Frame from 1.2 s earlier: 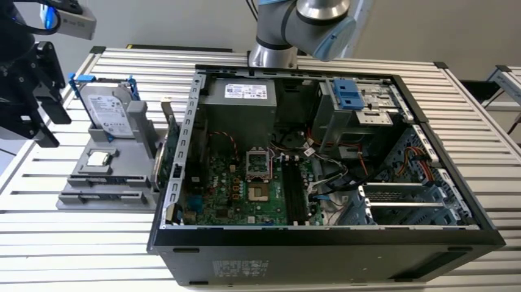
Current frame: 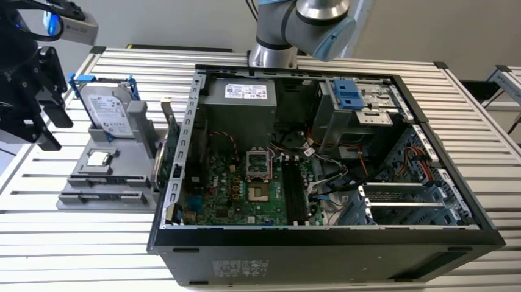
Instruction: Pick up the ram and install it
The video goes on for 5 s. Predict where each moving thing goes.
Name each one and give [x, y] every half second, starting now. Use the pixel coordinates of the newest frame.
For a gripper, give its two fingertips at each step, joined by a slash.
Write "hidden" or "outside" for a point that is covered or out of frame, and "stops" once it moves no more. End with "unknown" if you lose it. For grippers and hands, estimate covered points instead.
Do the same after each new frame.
gripper: [67, 109]/[42, 156] [68, 110]/[42, 158] [68, 112]/[43, 160] [70, 115]/[45, 162] [71, 118]/[47, 165] [72, 120]/[48, 166] [73, 121]/[49, 168] [74, 122]/[50, 169] [75, 124]/[52, 171] [76, 126]/[53, 173] [77, 128]/[55, 174]

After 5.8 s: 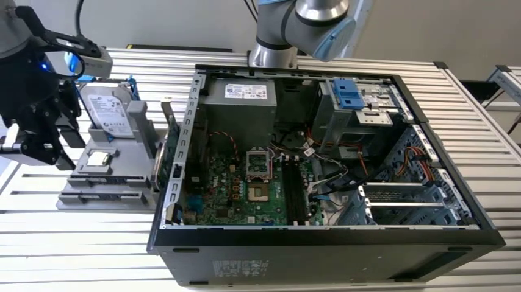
gripper: [80, 131]/[58, 177] [82, 132]/[61, 178] [83, 134]/[63, 179] [85, 135]/[64, 180] [85, 136]/[65, 181] [86, 138]/[65, 183] [86, 138]/[66, 183] [86, 140]/[66, 184] [87, 141]/[68, 185] stops

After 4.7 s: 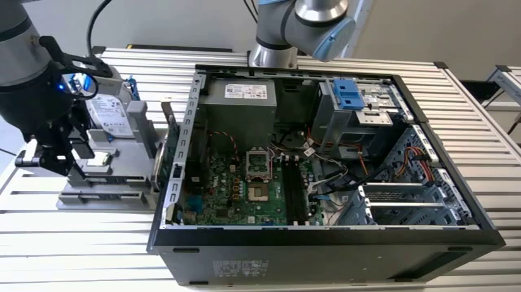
gripper: [89, 142]/[70, 186] [90, 143]/[71, 187] [91, 145]/[72, 188] [92, 146]/[73, 190] [93, 147]/[74, 191] [93, 149]/[76, 192] [94, 150]/[76, 193] [94, 151]/[77, 194] [95, 152]/[77, 195] stops

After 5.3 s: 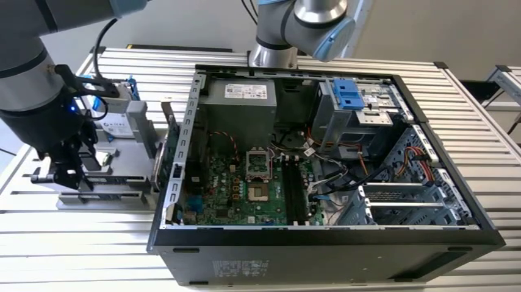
gripper: [96, 155]/[79, 199] [96, 157]/[80, 200] [97, 158]/[81, 201] [98, 159]/[82, 202] [99, 160]/[83, 203] [99, 162]/[83, 205] [99, 163]/[84, 206] [100, 165]/[85, 207] [101, 166]/[86, 209] stops

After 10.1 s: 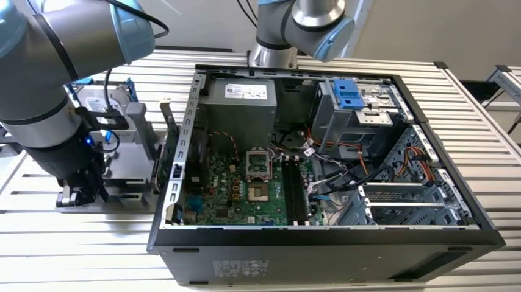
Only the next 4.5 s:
gripper: [105, 176]/[91, 218] [105, 176]/[91, 218] [105, 176]/[91, 218] [105, 176]/[91, 218] [101, 200]/[101, 200] [101, 200]/[101, 200] [101, 199]/[101, 199] [100, 198]/[100, 198] stops

